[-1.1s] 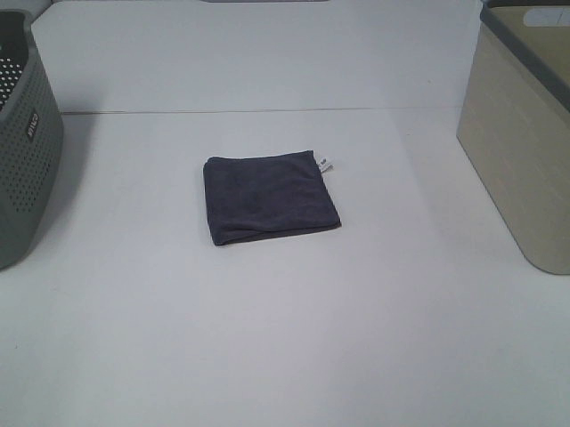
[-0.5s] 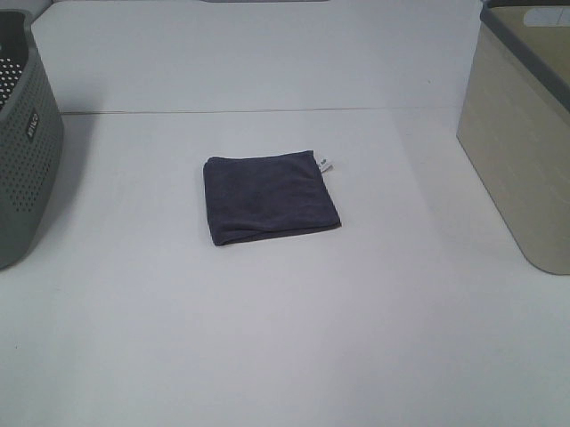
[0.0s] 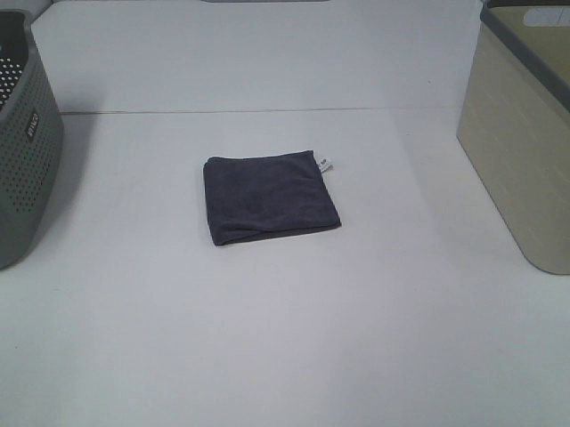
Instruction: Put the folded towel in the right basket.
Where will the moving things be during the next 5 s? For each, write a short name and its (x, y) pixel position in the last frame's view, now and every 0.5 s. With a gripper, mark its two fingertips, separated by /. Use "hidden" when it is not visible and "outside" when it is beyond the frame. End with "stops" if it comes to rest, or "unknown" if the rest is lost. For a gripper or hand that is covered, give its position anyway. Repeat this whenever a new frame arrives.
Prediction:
dark folded towel: (270, 197) (270, 197) (270, 197) (270, 197) (270, 197) (270, 197) (270, 197) (270, 197) (270, 197) (270, 197) (254, 199)
black robot gripper: outside outside outside outside outside outside outside outside (307, 137)/(365, 157) (304, 168)/(359, 186) (273, 176)/(314, 189)

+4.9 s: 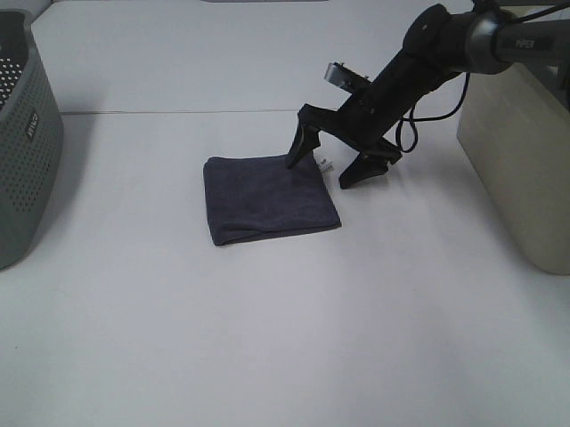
dark folded towel: (270, 197) (215, 205) (224, 191) hidden (566, 16) hidden hidden hidden hidden hidden hidden
black robot gripper: (289, 166)/(344, 187) (232, 196)/(240, 191) (230, 161)/(237, 157) outside outside outside outside outside outside outside outside

